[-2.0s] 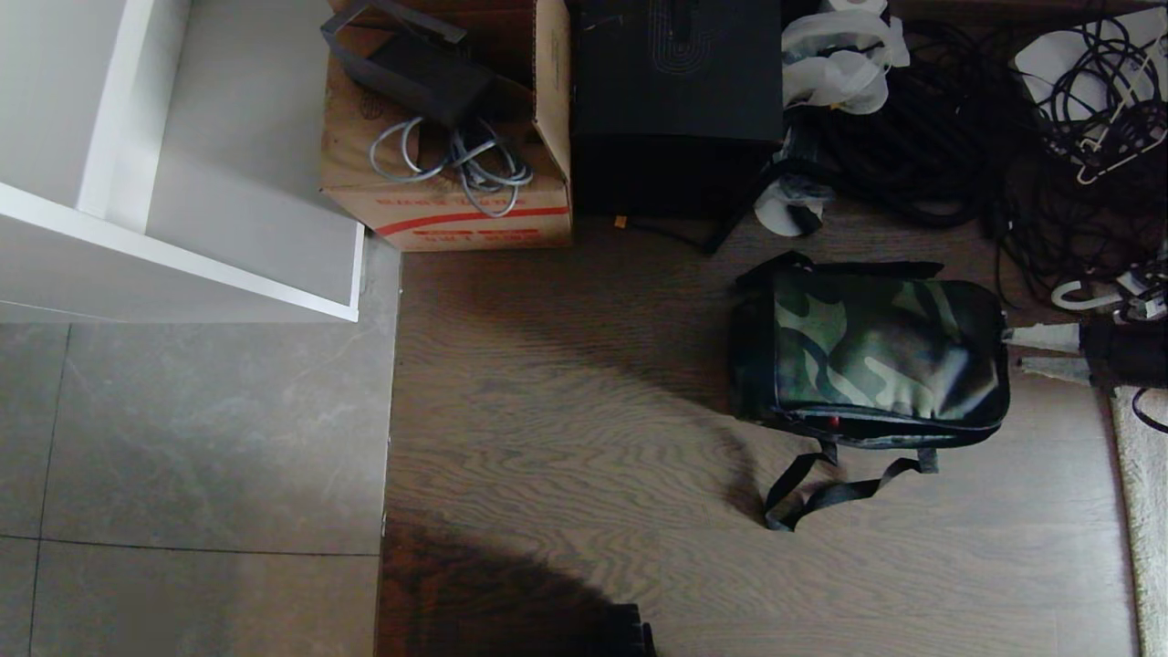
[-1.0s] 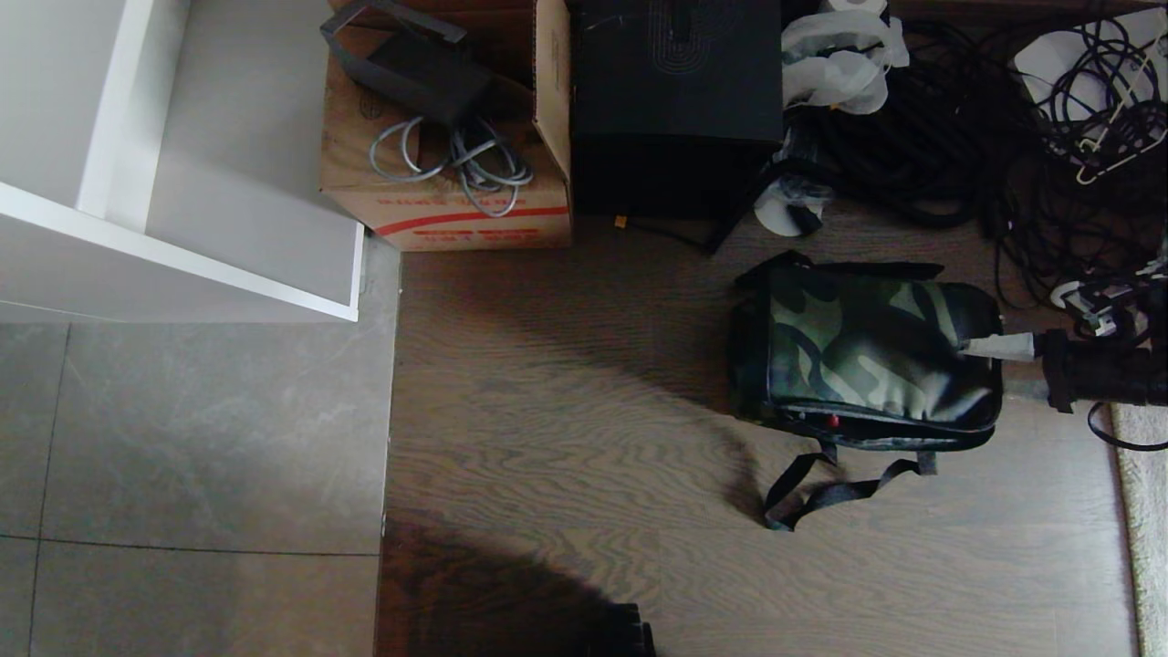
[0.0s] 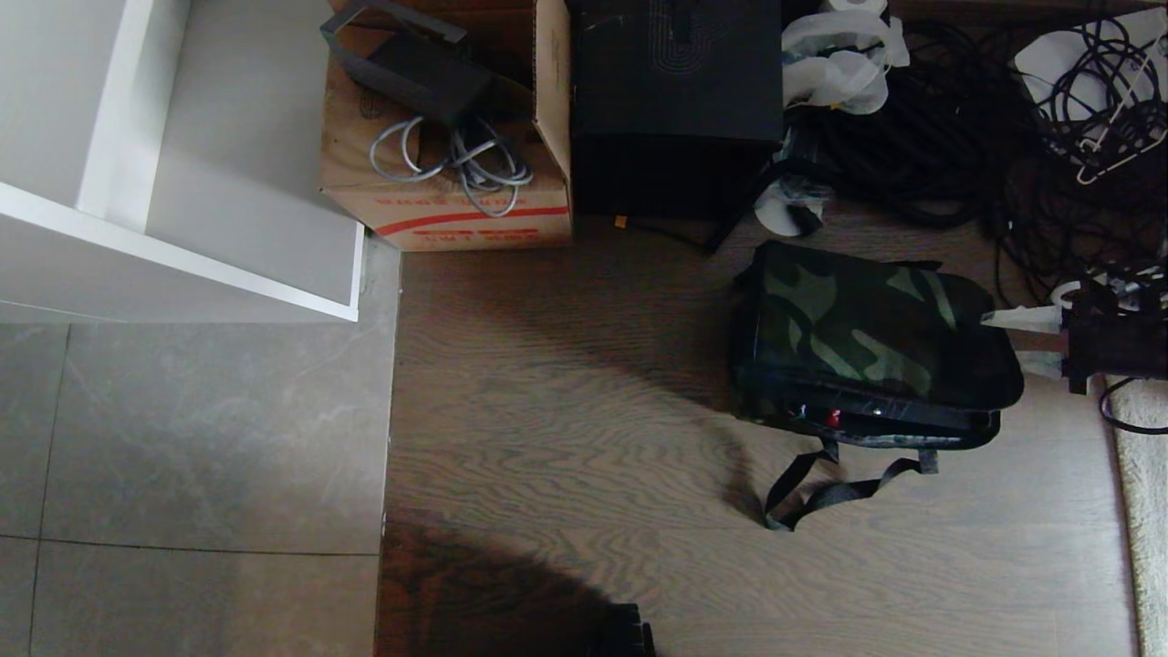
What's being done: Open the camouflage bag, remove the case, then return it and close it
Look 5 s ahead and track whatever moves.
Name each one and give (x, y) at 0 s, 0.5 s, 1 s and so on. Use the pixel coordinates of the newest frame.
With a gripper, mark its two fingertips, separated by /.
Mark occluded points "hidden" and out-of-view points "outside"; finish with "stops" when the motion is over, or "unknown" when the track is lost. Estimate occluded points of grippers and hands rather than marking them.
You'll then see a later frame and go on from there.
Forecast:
camouflage bag with red lining: (871, 349) (871, 347) (872, 347) (872, 346) (870, 345) (875, 326) (878, 302) (874, 299) (865, 321) stops
robot's right gripper: (989, 311)/(994, 340) (994, 321)/(994, 322) (998, 305)/(999, 307) (1002, 295)/(1002, 296) (1010, 255)/(1012, 282) (1039, 186)/(1030, 242) (1058, 159)/(1042, 222) (1048, 167)/(1034, 228) (1007, 167)/(997, 223) (1005, 173)/(996, 218) (993, 225)/(993, 227)

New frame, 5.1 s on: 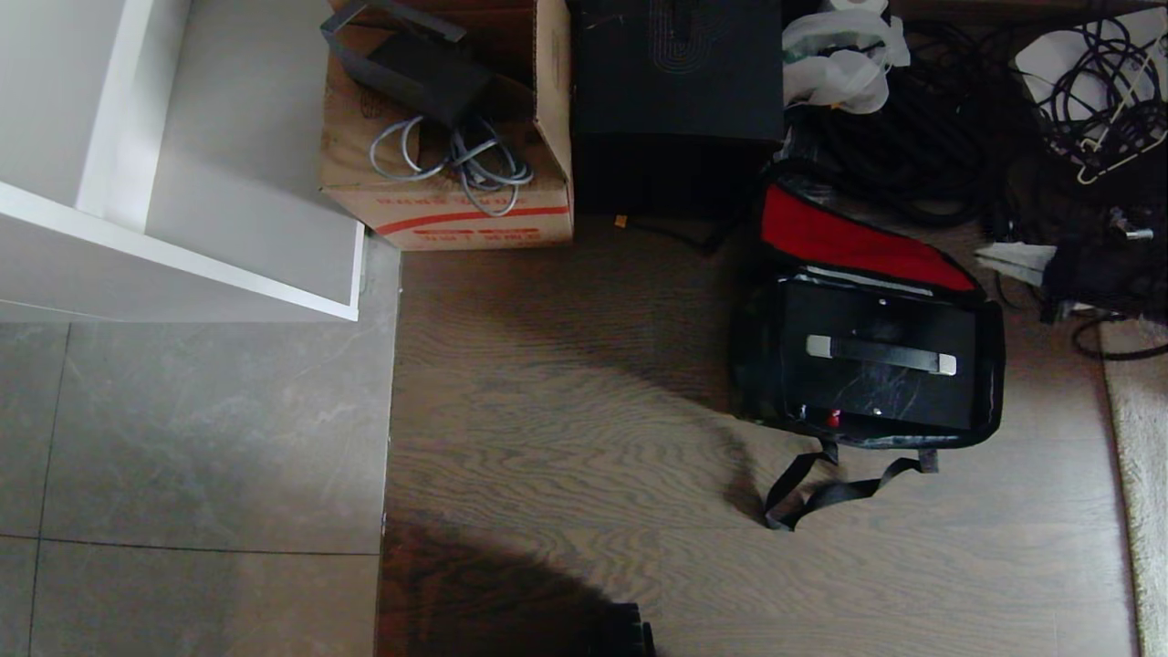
camouflage bag with red lining: (863, 325) (863, 325) (863, 325) (863, 325) (863, 325) (863, 325) (863, 325) (863, 325) (861, 327) (846, 347) (830, 372)
black case with handle: (871, 367) (871, 367) (871, 367) (871, 367) (871, 367) (871, 367) (871, 367) (871, 367) (868, 368) (853, 380) (837, 398)
robot's right gripper: (990, 237)/(990, 239) (1018, 340)/(1019, 341) (1092, 572)/(1094, 571) (1150, 655)/(1153, 655) outside outside stops

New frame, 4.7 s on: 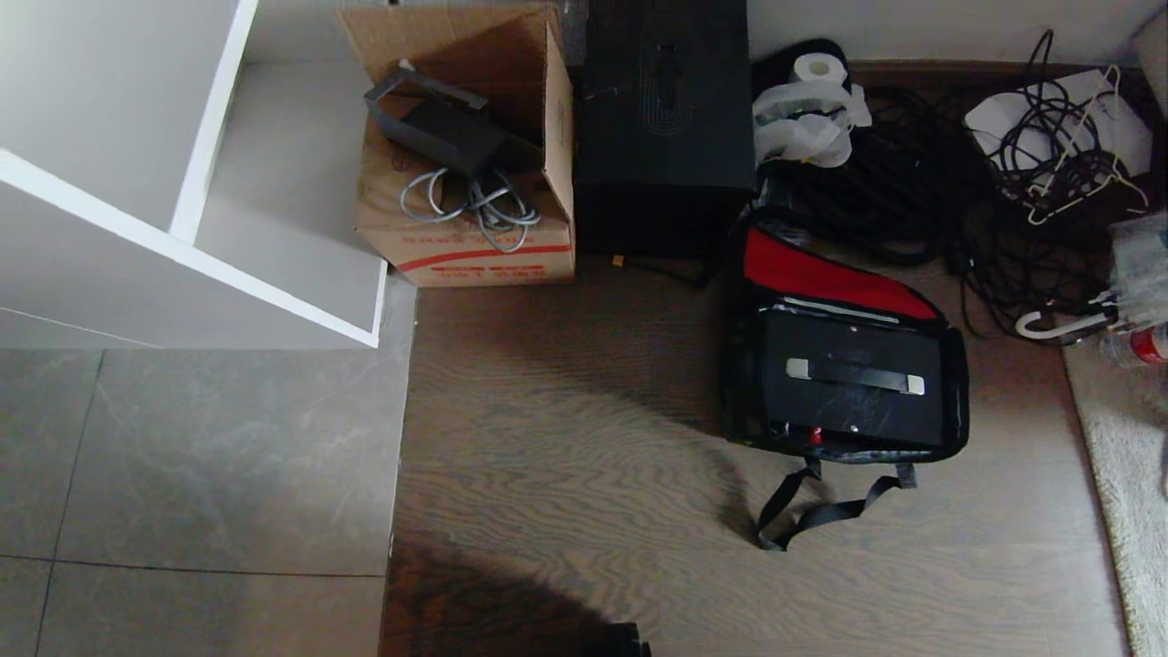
camouflage bag with red lining: (840, 356) (826, 381) (819, 393) (815, 400) stops
black case with handle: (847, 385) (832, 404) (824, 415) (820, 422) stops

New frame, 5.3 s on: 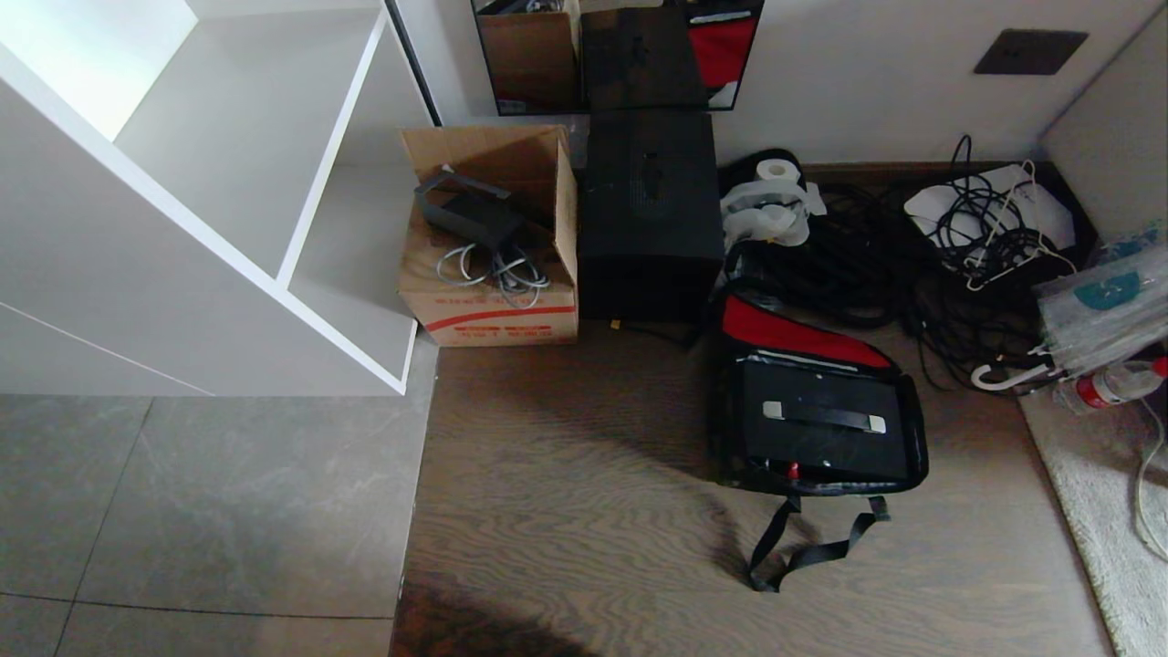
camouflage bag with red lining: (814, 401) (814, 401) (814, 401) (814, 401) (814, 401) (813, 402) (798, 404) (790, 405) stops
black case with handle: (819, 423) (819, 423) (819, 423) (819, 423) (819, 423) (818, 423) (802, 425) (796, 425) stops
robot's right gripper: outside (1051, 354)/(1053, 355) (964, 353)/(965, 354) (957, 370)/(958, 370) (946, 412)/(947, 412) (924, 444)/(926, 445) (890, 454)/(891, 455) (870, 467)/(871, 468) (904, 431)/(906, 431) (922, 437)/(924, 437) (893, 442)/(894, 443)

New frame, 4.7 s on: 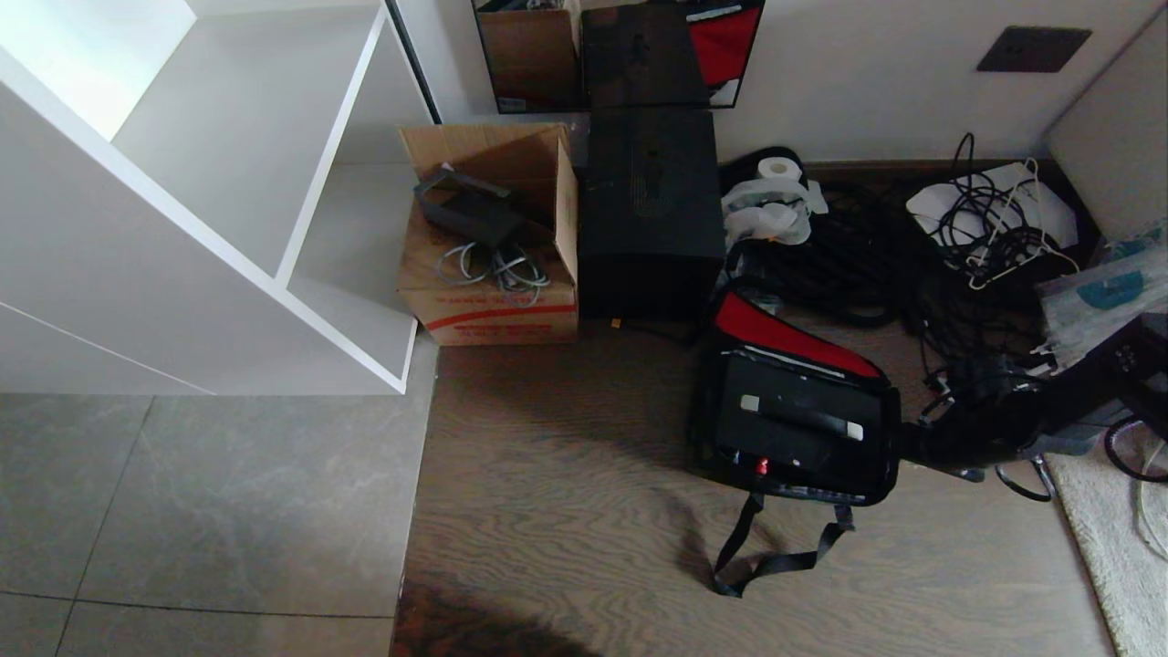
robot's right gripper: (909, 445)/(911, 446) (878, 439)/(880, 439) (846, 447)/(847, 448) (856, 415)/(857, 415) (796, 399)/(813, 396) (788, 407)/(818, 373) (796, 397)/(838, 354) (787, 407)/(824, 357) (782, 413)/(813, 358) (781, 418)/(812, 363) (785, 398)/(819, 347)

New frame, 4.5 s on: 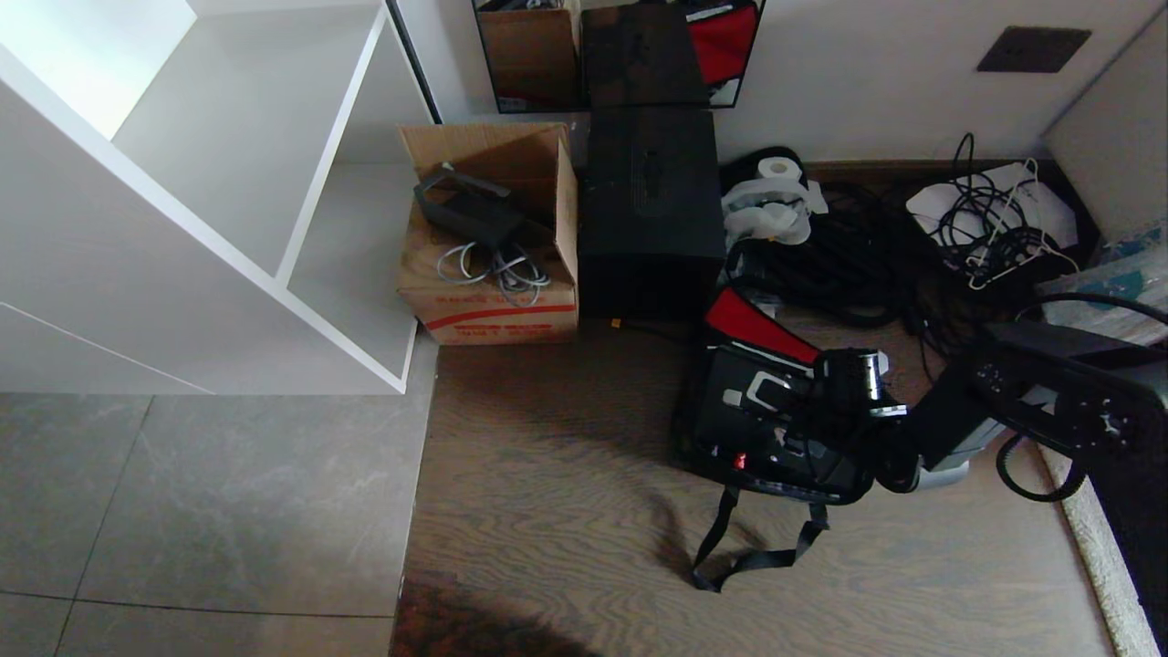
camouflage bag with red lining: (776, 401) (778, 393) (779, 385) (781, 378) (784, 378) (788, 384) (788, 396) stops
black case with handle: (777, 422) (778, 412) (779, 402) (779, 392) (782, 392) (787, 401) (788, 412) stops
robot's right gripper: (782, 418)/(812, 363) (784, 402)/(817, 350) (792, 369)/(831, 320) (797, 371)/(837, 325) (806, 367)/(822, 349) (811, 383)/(815, 378) (808, 394)/(812, 389) (813, 401)/(817, 396) (813, 402)/(832, 380) (822, 389)/(856, 356) (830, 385)/(870, 350)

